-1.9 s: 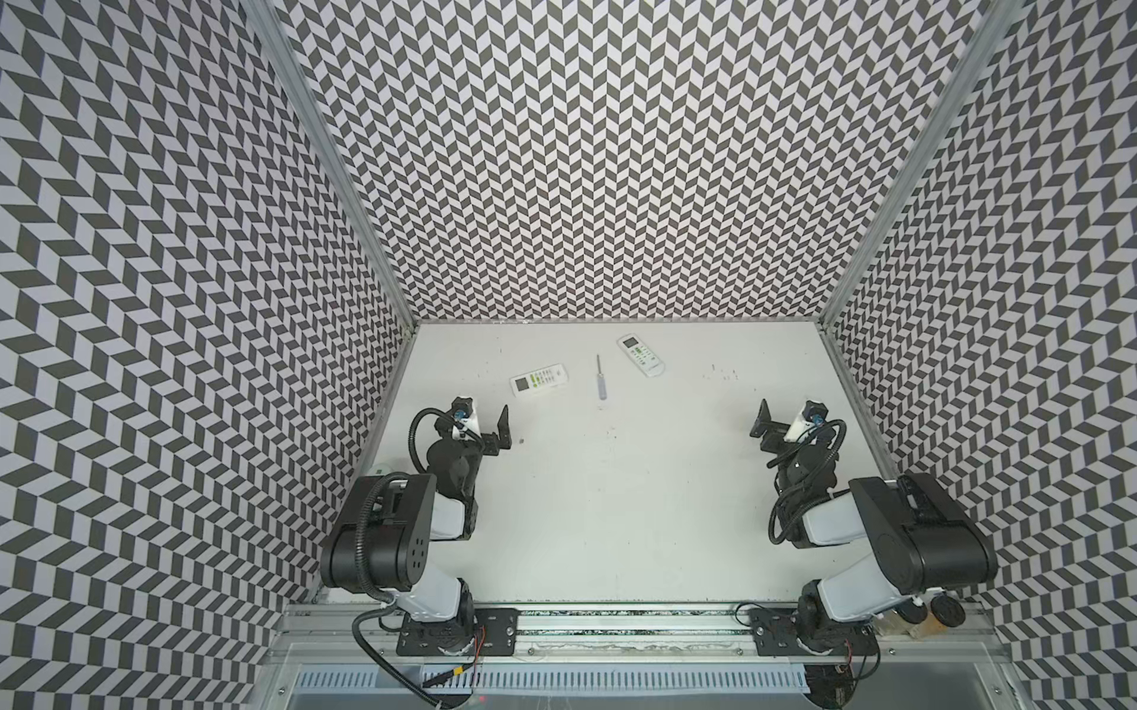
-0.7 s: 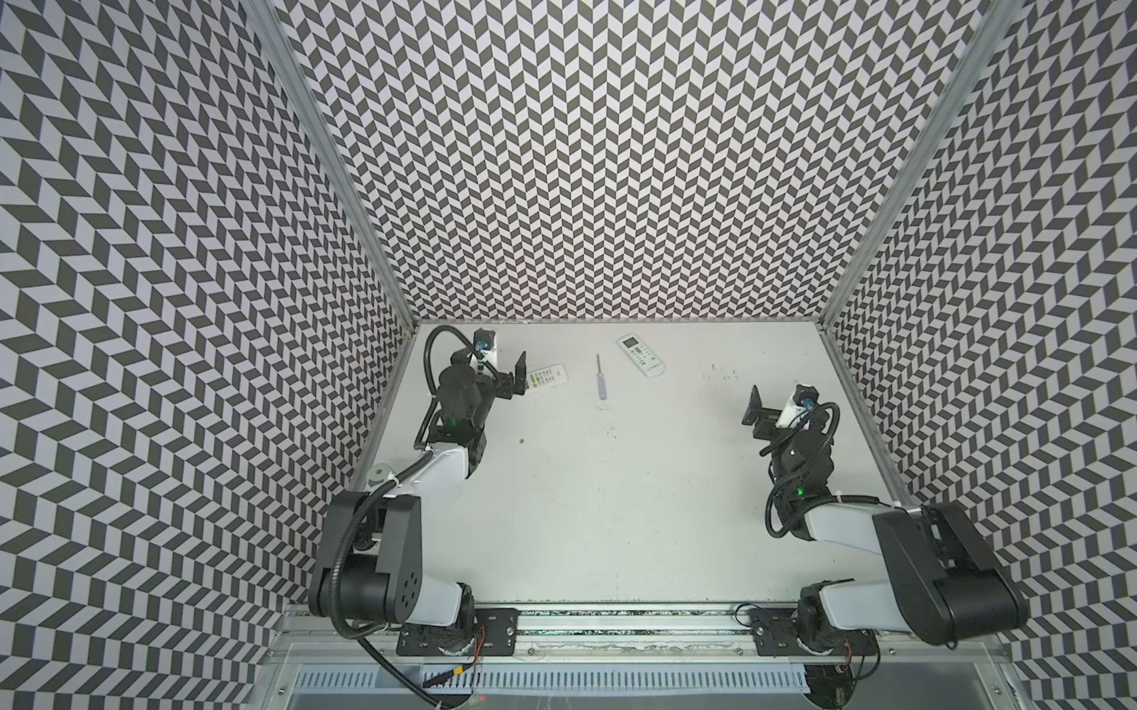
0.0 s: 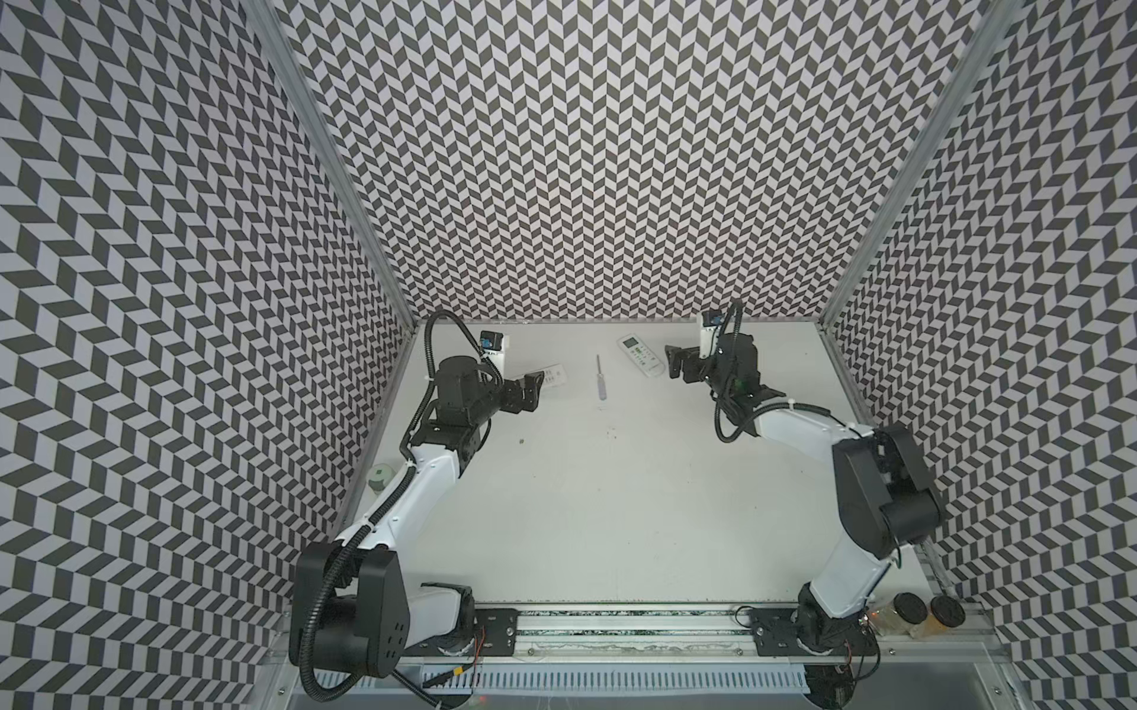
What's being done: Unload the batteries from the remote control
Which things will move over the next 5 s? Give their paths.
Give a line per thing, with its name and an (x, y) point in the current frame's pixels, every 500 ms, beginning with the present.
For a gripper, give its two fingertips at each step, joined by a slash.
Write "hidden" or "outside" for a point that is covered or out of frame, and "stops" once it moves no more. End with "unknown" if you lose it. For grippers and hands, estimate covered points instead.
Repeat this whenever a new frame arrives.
white remote control with green buttons: (641, 357) (641, 357) (641, 357) (641, 357) (640, 357) (643, 356) (650, 346) (659, 369) (647, 405) (622, 430) (614, 438)
robot's left gripper: (500, 365)/(542, 373) (508, 368)/(548, 377) (512, 369)/(552, 379) (510, 367)/(551, 377) (518, 366)/(559, 382) (559, 345)/(594, 378) (592, 306)/(611, 358) (610, 335)/(594, 383) (614, 381)/(593, 412) (610, 407)/(596, 429) (602, 425)/(598, 430)
robot's right gripper: (668, 347)/(708, 341) (637, 360)/(672, 349) (628, 364)/(660, 351) (627, 362)/(652, 351) (629, 360)/(647, 352) (634, 359)/(652, 349) (646, 360)/(663, 345) (656, 388)/(668, 366) (646, 423)/(652, 398) (623, 448)/(623, 421) (620, 456)/(617, 429)

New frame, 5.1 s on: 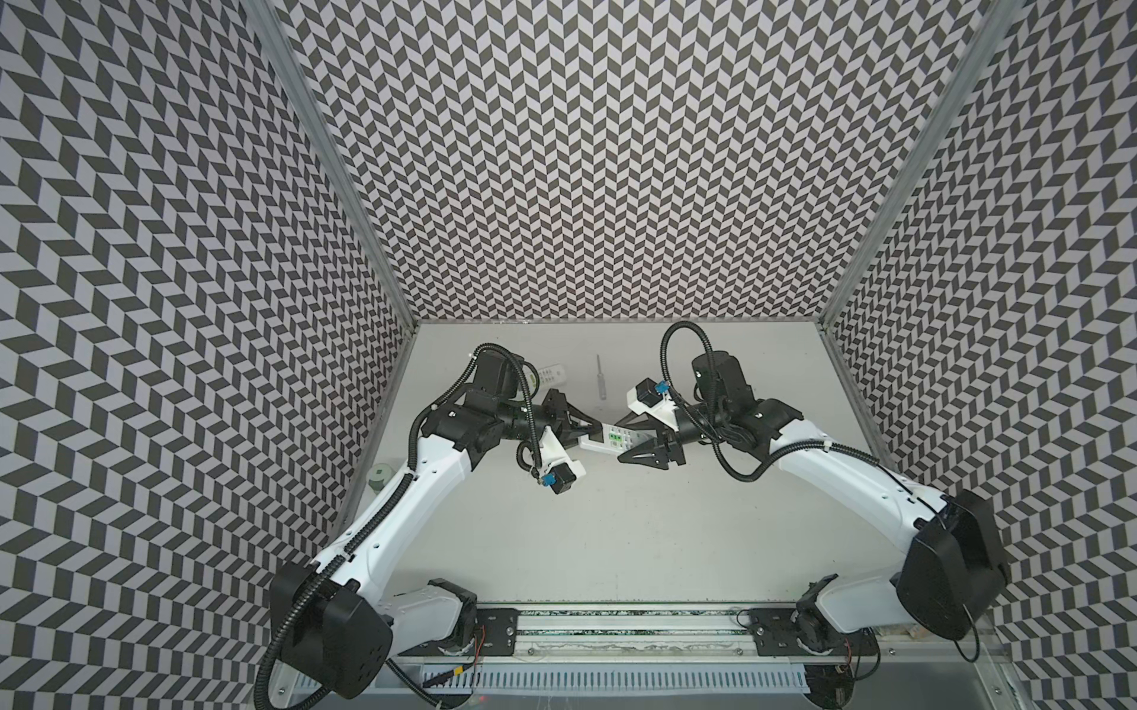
white remote control with green buttons: (613, 438) (608, 414) (570, 419) (581, 453) stops
white battery cover: hidden (634, 417) (595, 410) (608, 446) (606, 444) (606, 444) (605, 441) (603, 438) (608, 446) (609, 491) (606, 501)
robot's left gripper: (601, 426)/(598, 431) (584, 401)/(582, 408) (554, 430)/(558, 434) (565, 464)/(567, 468) stops
robot's right gripper: (619, 457)/(617, 428) (633, 442)/(639, 398) (641, 429)/(654, 401) (632, 446)/(644, 422) (617, 461)/(626, 440) (607, 450)/(613, 435) (603, 448)/(608, 437) (602, 442)/(607, 435) (603, 447)/(608, 440) (603, 451)/(604, 449) (630, 447)/(633, 442)

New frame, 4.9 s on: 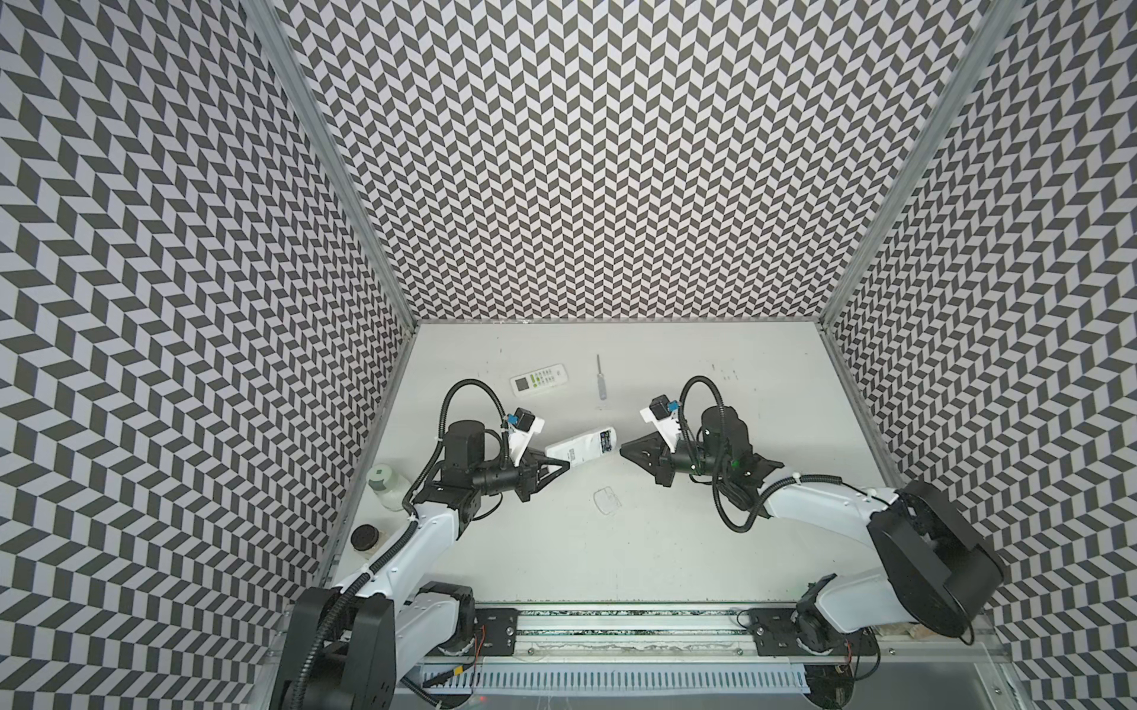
white remote control with green buttons: (581, 447) (587, 440) (595, 444) (601, 450) (605, 453) stops
robot's left gripper: (564, 461)/(567, 464) (571, 450)/(574, 452) (585, 454)/(588, 454) (586, 467)/(594, 468) (565, 454)/(588, 456) (541, 430)/(573, 440) (510, 412)/(547, 421) (503, 410)/(541, 420) (502, 409)/(540, 419) (502, 409)/(539, 418) (505, 390)/(540, 403)
robot's right gripper: (621, 451)/(623, 447) (667, 431)/(683, 419) (699, 428)/(736, 417) (687, 441)/(723, 429) (660, 449)/(687, 436) (633, 413)/(655, 408) (609, 399)/(635, 397) (602, 392)/(628, 390) (597, 384)/(615, 381) (604, 383)/(611, 382) (612, 396)/(618, 394)

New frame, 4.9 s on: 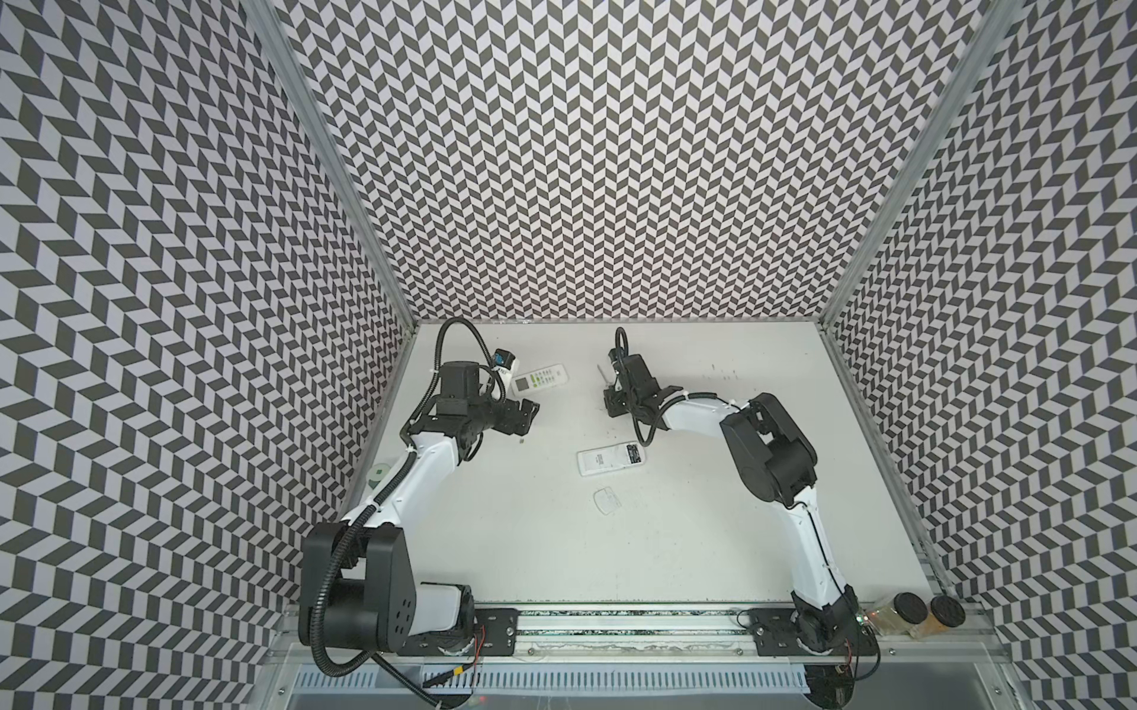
screwdriver with clear handle: (608, 385) (620, 367) (622, 388) (618, 408) (613, 417) (609, 411) (604, 399) (598, 387) stops
robot's left gripper: (502, 394)/(537, 406) (531, 350)/(560, 377) (570, 359)/(581, 400) (581, 382)/(586, 417) (594, 398)/(597, 419) (598, 409)/(599, 411) (589, 393)/(590, 393) (573, 385)/(573, 385) (573, 380)/(573, 380) (578, 382)/(578, 382) (581, 385)/(581, 385)
robot's right gripper: (610, 392)/(616, 390) (624, 378)/(630, 374) (638, 405)/(641, 397) (633, 424)/(635, 415) (625, 430)/(625, 420) (621, 426)/(621, 417) (631, 435)/(642, 394) (632, 398)/(647, 374) (612, 381)/(613, 376) (601, 386)/(596, 383) (599, 386)/(593, 383)

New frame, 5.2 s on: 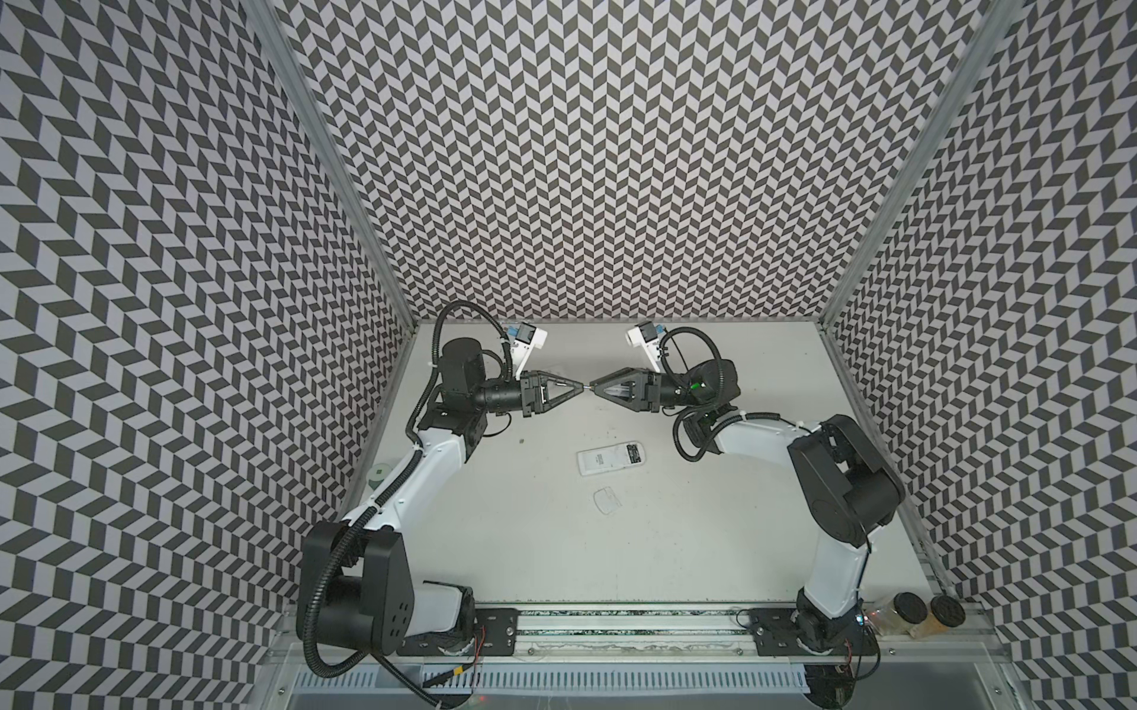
white remote control with green buttons: (609, 458) (609, 458) (609, 458) (609, 458) (609, 458) (600, 464) (591, 470) (566, 473) (559, 502) (557, 513) (558, 515)
screwdriver with clear handle: (597, 385) (600, 387) (642, 383) (676, 402) (695, 417) (694, 422) (693, 426) (682, 435) (673, 440) (657, 465) (637, 495)
robot's left gripper: (582, 386)/(582, 386) (582, 387)/(584, 389) (570, 381)/(587, 393) (593, 399)/(618, 429) (618, 430)/(636, 463) (624, 442)/(638, 471) (612, 457)/(620, 478) (575, 453)/(582, 476) (568, 494)/(570, 518) (574, 496)/(576, 532) (564, 494)/(566, 531)
robot's right gripper: (595, 388)/(590, 385) (592, 391)/(591, 390) (646, 389)/(647, 387) (678, 408)/(682, 406) (697, 425)/(702, 422) (700, 430)/(704, 427) (697, 430)/(701, 427) (677, 441)/(682, 438) (667, 442)/(671, 438) (658, 466)/(662, 461) (636, 502)/(637, 494)

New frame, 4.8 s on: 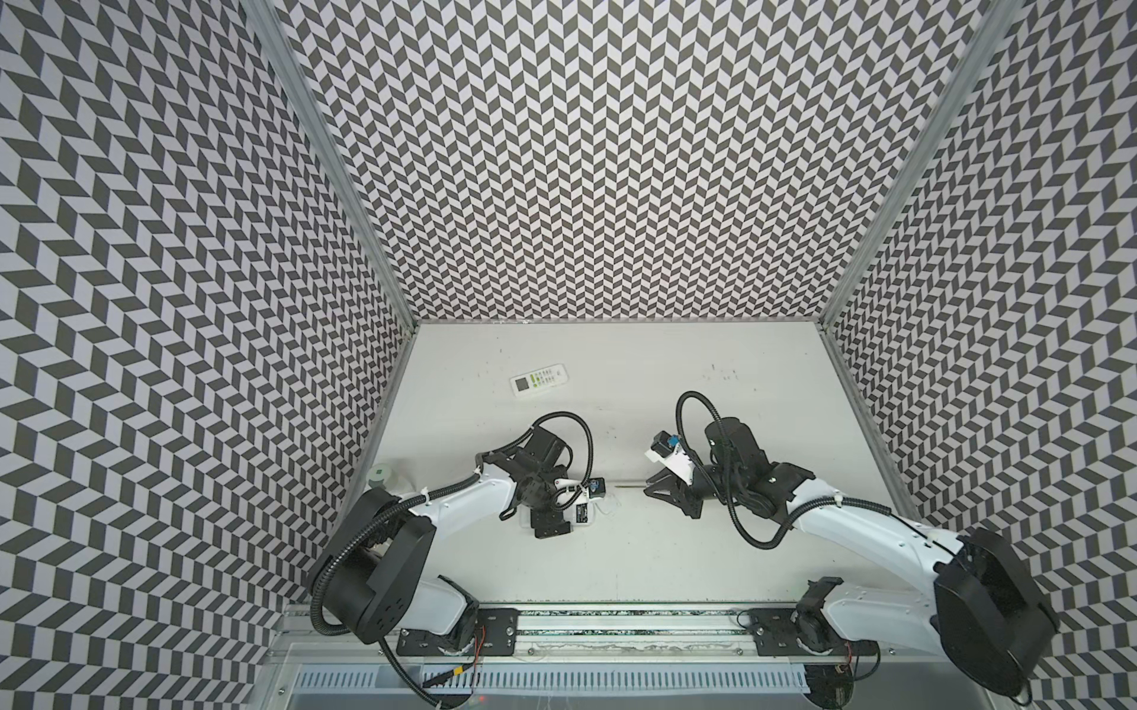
screwdriver with clear handle: (645, 488) (621, 507) (612, 510) stops
robot's right gripper: (645, 492)/(647, 485) (621, 515)/(622, 507) (611, 514)/(611, 507) (614, 517)/(615, 509) (614, 519)/(615, 512) (613, 520)/(613, 512) (612, 522)/(613, 514) (609, 511)/(611, 503) (607, 520)/(608, 511) (614, 523)/(615, 514) (606, 503)/(608, 495)

